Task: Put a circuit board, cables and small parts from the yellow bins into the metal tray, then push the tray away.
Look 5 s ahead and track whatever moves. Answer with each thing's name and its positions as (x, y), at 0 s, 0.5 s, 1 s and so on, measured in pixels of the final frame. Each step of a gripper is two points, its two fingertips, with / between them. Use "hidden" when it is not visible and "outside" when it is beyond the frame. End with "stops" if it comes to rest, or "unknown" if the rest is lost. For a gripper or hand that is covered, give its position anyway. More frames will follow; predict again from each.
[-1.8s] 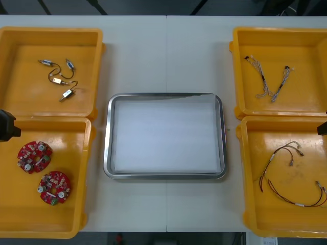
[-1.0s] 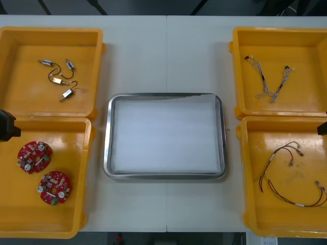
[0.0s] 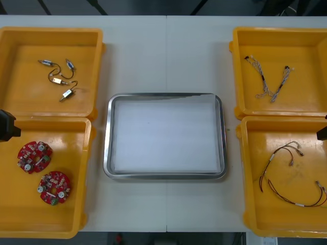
red, black and yellow cable: (300, 197) (300, 197) (300, 197) (300, 197) (300, 197) (300, 197) (300, 197) (300, 197) (298, 195) (294, 186) (294, 176)
left gripper: (20, 131)/(20, 135) (17, 142)/(16, 148) (16, 149)/(15, 154) (25, 150)/(24, 155) (27, 155)/(26, 160) (30, 157)/(29, 163) (31, 158)/(30, 167) (33, 157)/(30, 170) (35, 157)/(31, 170) (35, 159)/(32, 169) (33, 160)/(31, 168)
right gripper: (317, 134)/(318, 139) (311, 137)/(312, 142) (310, 155)/(312, 158) (311, 171)/(323, 194) (304, 179)/(312, 202) (298, 187)/(303, 210) (293, 192)/(297, 214) (291, 196)/(294, 211) (291, 199)/(293, 206) (291, 191)/(293, 196) (296, 178)/(299, 183)

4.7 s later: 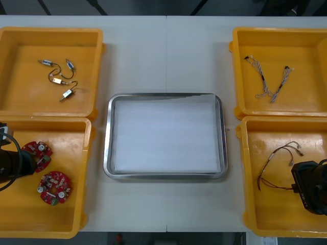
round red circuit board: (35, 157) (34, 157) (32, 158) (25, 152) (19, 140) (39, 131) (78, 124) (109, 132) (127, 144) (133, 151) (133, 152)
red, black and yellow cable: (293, 181) (296, 173) (297, 163) (293, 150) (292, 144) stops
left gripper: (34, 160)/(32, 168) (33, 161)/(31, 168) (30, 162)/(29, 169) (22, 156)/(20, 163) (13, 145)/(11, 152) (34, 136)/(31, 143) (75, 129)/(72, 135) (108, 136)/(105, 142) (127, 149)/(124, 154) (133, 154)/(130, 160) (137, 152)/(126, 162)
right gripper: (292, 186)/(294, 191) (299, 173)/(302, 178) (305, 159)/(308, 163) (303, 145)/(307, 149) (306, 141)/(310, 145) stops

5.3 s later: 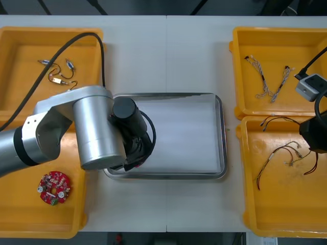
red, black and yellow cable: (293, 143) (288, 143) (262, 144) (221, 146) (199, 154) (189, 158) (185, 157) (184, 154) stops
left gripper: (139, 148)/(123, 161) (126, 115)/(106, 129) (87, 80)/(68, 95) (43, 50)/(28, 68) (27, 39)/(16, 57) (31, 39)/(21, 56) (40, 46)/(31, 61) (45, 53)/(37, 67) (48, 58)/(42, 68) (46, 61)/(43, 67) (44, 61)/(40, 66)
right gripper: (308, 140)/(312, 144) (302, 140)/(305, 144) (273, 139)/(274, 144) (227, 138)/(226, 143) (200, 144)/(199, 149) (186, 150)/(186, 155) (182, 148)/(181, 154) (182, 139)/(181, 156) (194, 120)/(197, 137) (221, 94)/(230, 111) (245, 87)/(259, 101)

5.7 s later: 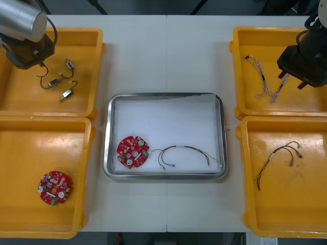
small blue and silver solenoid: (39, 64) (37, 57) (46, 57) (70, 61) (91, 79) (110, 95) (121, 106) (129, 115) (134, 121) stops
twisted black and white cable: (282, 84) (282, 84) (282, 84) (282, 84) (282, 84) (285, 82) (287, 79) (288, 76) (285, 74) (277, 73) (264, 75)
left gripper: (40, 60)/(36, 65) (40, 53)/(34, 58) (50, 52)/(42, 58) (73, 55)/(65, 62) (94, 73)/(86, 80) (112, 90)/(105, 96) (123, 102)/(116, 107) (131, 111)/(125, 116) (134, 112)/(127, 119) (131, 100)/(119, 111) (123, 87)/(107, 101)
right gripper: (279, 77)/(299, 88) (287, 70)/(306, 80) (283, 76)/(301, 84) (275, 83)/(292, 91) (277, 87)/(287, 92) (283, 85)/(287, 88) (286, 80)/(291, 83) (289, 75)/(293, 78) (288, 72)/(292, 74) (281, 71)/(285, 74) (270, 74)/(274, 77)

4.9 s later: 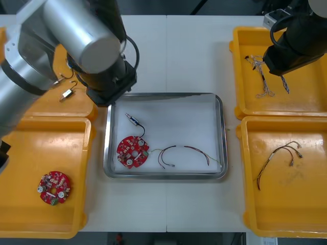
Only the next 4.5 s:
twisted black and white cable: (270, 71) (240, 89) (209, 106) (185, 120) (188, 122) stops
left gripper: (129, 90)/(112, 104) (97, 75)/(84, 90) (64, 59)/(56, 76) (39, 49)/(35, 67) (46, 62)/(43, 79) (58, 72)/(55, 88) (58, 75)/(56, 91) (58, 78)/(56, 90) (57, 82)/(55, 89) (57, 82)/(56, 89)
right gripper: (276, 70)/(280, 74) (247, 86)/(249, 91) (217, 103)/(219, 107) (194, 116)/(194, 121) (193, 118)/(194, 124) (194, 113)/(195, 124) (197, 99)/(198, 113) (223, 77)/(224, 93) (267, 64)/(265, 83) (292, 62)/(287, 83)

